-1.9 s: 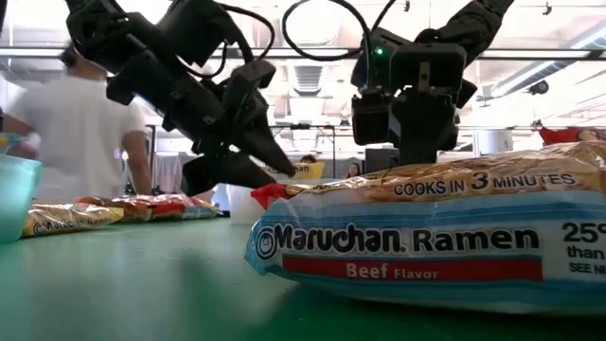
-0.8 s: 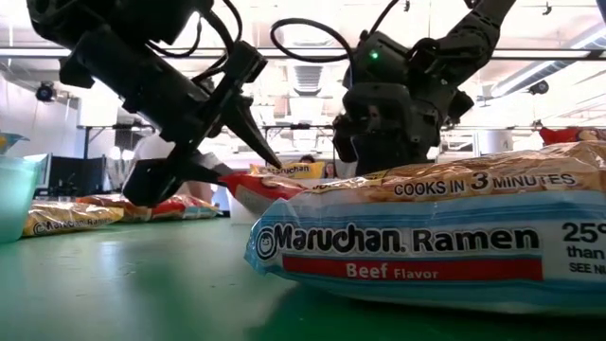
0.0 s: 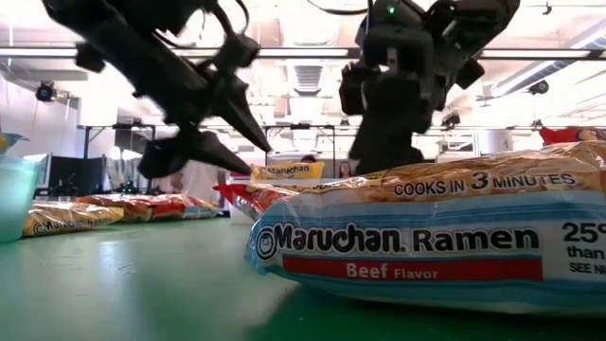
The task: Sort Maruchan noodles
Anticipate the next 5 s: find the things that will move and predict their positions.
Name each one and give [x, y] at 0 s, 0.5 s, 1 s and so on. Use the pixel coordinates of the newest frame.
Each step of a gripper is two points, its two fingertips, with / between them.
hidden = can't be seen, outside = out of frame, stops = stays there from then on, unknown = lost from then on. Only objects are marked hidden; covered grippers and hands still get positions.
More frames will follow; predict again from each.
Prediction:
red-orange spicy chicken noodle packet: [314, 208] [318, 209] [319, 210] [319, 211] [326, 209] [324, 210] [324, 210] [328, 206] [329, 205] [326, 203] [327, 197]
robot's left gripper: [251, 170]/[267, 150] [213, 172]/[237, 147] [232, 217]/[259, 193] [237, 229]/[263, 206] [262, 213]/[284, 192] [253, 222]/[284, 190] [259, 224]/[287, 192] [281, 217]/[304, 187] [286, 214]/[302, 192] [293, 206]/[307, 186] [312, 192]/[322, 173]
robot's right gripper: [352, 161]/[356, 178] [347, 212]/[351, 221] [358, 213]/[362, 226] [353, 211]/[358, 224] [356, 214]/[361, 226] [358, 214]/[364, 227] [351, 210]/[360, 225] [357, 212]/[366, 227] [362, 151]/[367, 170] [369, 149]/[375, 166] [358, 112]/[360, 132]

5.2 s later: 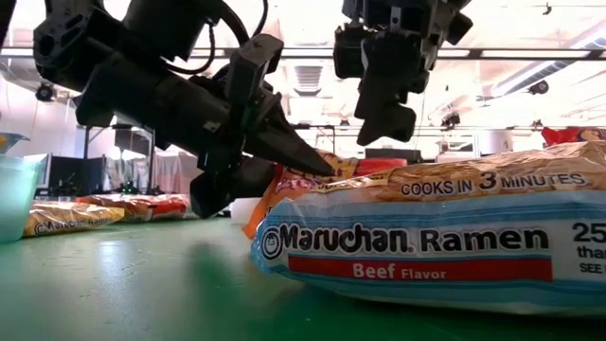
red-orange spicy chicken noodle packet: [329, 194] [337, 185] [340, 176] [341, 173] [345, 177] [383, 185] [420, 138] [535, 34] hidden hidden hidden
robot's left gripper: [314, 188]/[325, 170] [324, 176]/[332, 158] [330, 165]/[337, 149] [332, 163]/[339, 146] [332, 168]/[340, 147] [323, 188]/[335, 159] [315, 197]/[328, 169] [311, 200]/[324, 173] [315, 181]/[327, 145] [327, 164]/[344, 119] [311, 151]/[326, 114]
robot's right gripper: [361, 115]/[362, 139] [355, 143]/[354, 167] [366, 153]/[365, 183] [365, 156]/[364, 180] [363, 160]/[363, 178] [390, 181]/[389, 195] [422, 106]/[418, 128] outside/[558, 32] outside outside [460, 51]/[454, 71]

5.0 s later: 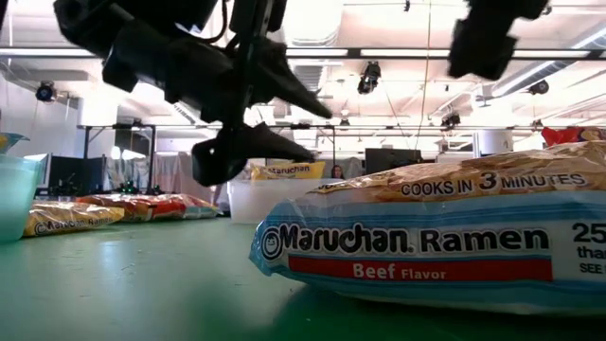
yellow Maruchan ramen packet: [59, 219] [59, 219] [59, 219] [62, 219] [80, 219] [98, 219] [117, 219] [144, 219] [169, 219] [192, 220] [216, 221]
robot's left gripper: [311, 151]/[326, 114] [201, 158]/[207, 141] [122, 180]/[134, 166] [67, 166]/[79, 160] [44, 180]/[56, 177] [28, 200]/[39, 202] [129, 206]/[131, 199] [118, 189]/[131, 181] [136, 224]/[144, 222] [217, 190]/[211, 191] [181, 175]/[206, 158]
robot's right gripper: [460, 51]/[454, 71] [386, 100]/[389, 114] [369, 127]/[374, 140] [341, 95]/[348, 114] [358, 100]/[362, 119] [374, 99]/[376, 117] [382, 98]/[380, 117] [379, 100]/[378, 118] [374, 103]/[373, 120] [367, 107]/[367, 122] [344, 123]/[351, 136]

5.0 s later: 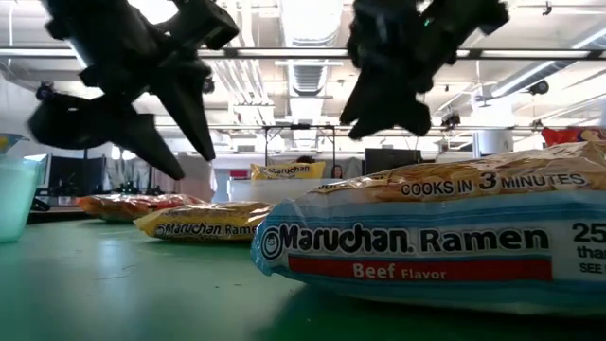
yellow Maruchan ramen packet: [216, 221] [221, 217] [223, 215] [211, 217] [209, 219] [217, 219] [223, 219] [230, 219] [233, 217] [236, 214] [240, 212]
robot's left gripper: [181, 175]/[206, 158] [175, 233]/[206, 214] [151, 258]/[182, 244] [167, 225]/[197, 211] [188, 198]/[215, 185] [216, 204]/[230, 206] [239, 136]/[261, 121] [202, 208]/[230, 194] [189, 229]/[219, 216] [186, 230]/[216, 219] [175, 235]/[205, 225]
robot's right gripper: [344, 123]/[351, 136] [307, 153]/[315, 166] [302, 155]/[313, 174] [298, 161]/[313, 182] [298, 163]/[313, 183] [299, 162]/[314, 183] [310, 172]/[326, 192] [299, 185]/[314, 207] [289, 174]/[302, 202] [265, 180]/[277, 211] [247, 187]/[260, 217]

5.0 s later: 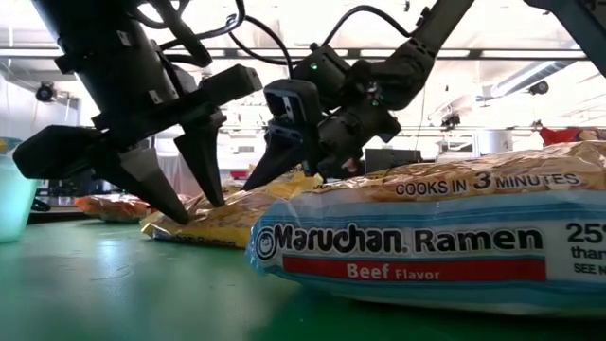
yellow Maruchan ramen packet: [240, 212] [248, 207] [257, 203] [261, 213] stops
robot's left gripper: [175, 235]/[205, 225] [179, 202]/[207, 190] [193, 134]/[218, 116] [196, 136]/[223, 116] [216, 208]/[243, 190] [202, 233]/[232, 215] [245, 190]/[271, 175] [230, 238]/[258, 226] [226, 250]/[254, 239] [217, 259]/[247, 248] [212, 265]/[242, 256]
robot's right gripper: [247, 187]/[260, 217] [254, 181]/[262, 202] [273, 144]/[279, 163] [289, 121]/[294, 140] [309, 172]/[316, 186] [311, 177]/[318, 189] [307, 172]/[315, 185] [304, 170]/[313, 183] [305, 165]/[316, 184] [303, 201]/[316, 221] [296, 186]/[307, 211]

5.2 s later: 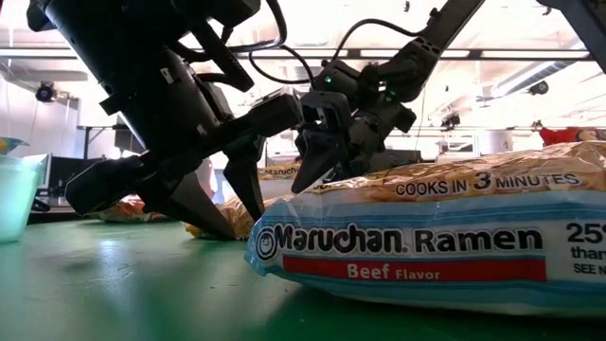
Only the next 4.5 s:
yellow Maruchan ramen packet: [261, 216] [261, 216] [261, 216] [261, 216] [260, 215] [262, 207] [264, 207] [263, 204] [262, 199] [262, 171]
robot's left gripper: [212, 266]/[241, 256] [214, 264]/[243, 255] [222, 256]/[251, 247] [229, 243]/[257, 235] [228, 242]/[256, 234] [240, 225]/[269, 215] [235, 228]/[263, 218] [239, 225]/[267, 215] [243, 210]/[271, 198] [253, 178]/[280, 166]
robot's right gripper: [296, 190]/[307, 214] [298, 194]/[307, 217] [300, 193]/[310, 215] [301, 189]/[311, 213] [302, 193]/[310, 210] [305, 169]/[312, 187] [304, 166]/[314, 192] [306, 175]/[313, 189] [306, 167]/[309, 174] [300, 132]/[303, 140]

